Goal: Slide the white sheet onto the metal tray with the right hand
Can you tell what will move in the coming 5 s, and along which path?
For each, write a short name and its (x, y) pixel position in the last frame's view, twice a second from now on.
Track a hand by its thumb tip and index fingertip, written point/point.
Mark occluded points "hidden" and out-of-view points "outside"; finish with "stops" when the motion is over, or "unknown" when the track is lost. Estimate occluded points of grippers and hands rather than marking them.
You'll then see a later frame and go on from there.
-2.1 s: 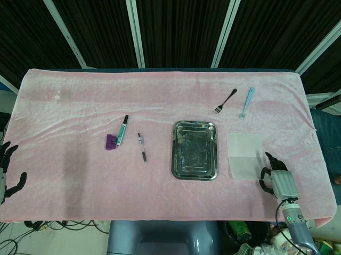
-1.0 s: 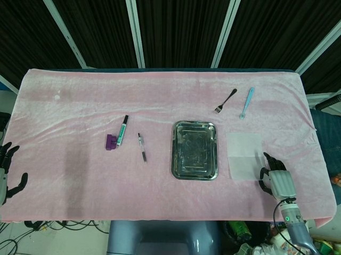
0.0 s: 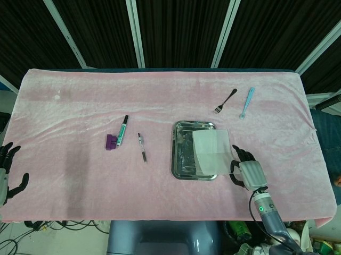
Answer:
white paper sheet: (212, 152) (205, 156) (200, 152) (199, 150) (198, 149) (198, 149) (197, 149) stops
right robot hand: (231, 174)/(232, 172) (222, 177)/(223, 175) (213, 176)/(214, 173) (211, 173)/(212, 171) (210, 173)/(211, 171) (210, 173)/(211, 171) (208, 173)/(209, 171) (206, 173)/(207, 171) (205, 173)/(206, 171) (205, 173)/(205, 170) (205, 174)/(203, 167)

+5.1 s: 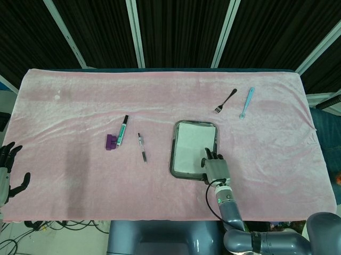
right robot hand: (205, 174)/(202, 166) (201, 169)/(198, 154) (196, 163)/(194, 144) (190, 162)/(186, 144) (191, 163)/(187, 148) (191, 164)/(186, 150) (190, 164)/(185, 150) (190, 163)/(186, 150) (189, 163)/(185, 149) (191, 161)/(187, 146) (213, 159)/(208, 140)

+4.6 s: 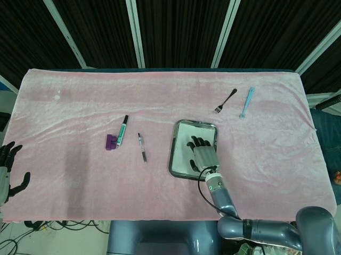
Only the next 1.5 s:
right robot hand: (191, 160)/(188, 145) (218, 159)/(213, 139) (255, 178)/(255, 155) (285, 192)/(288, 168)

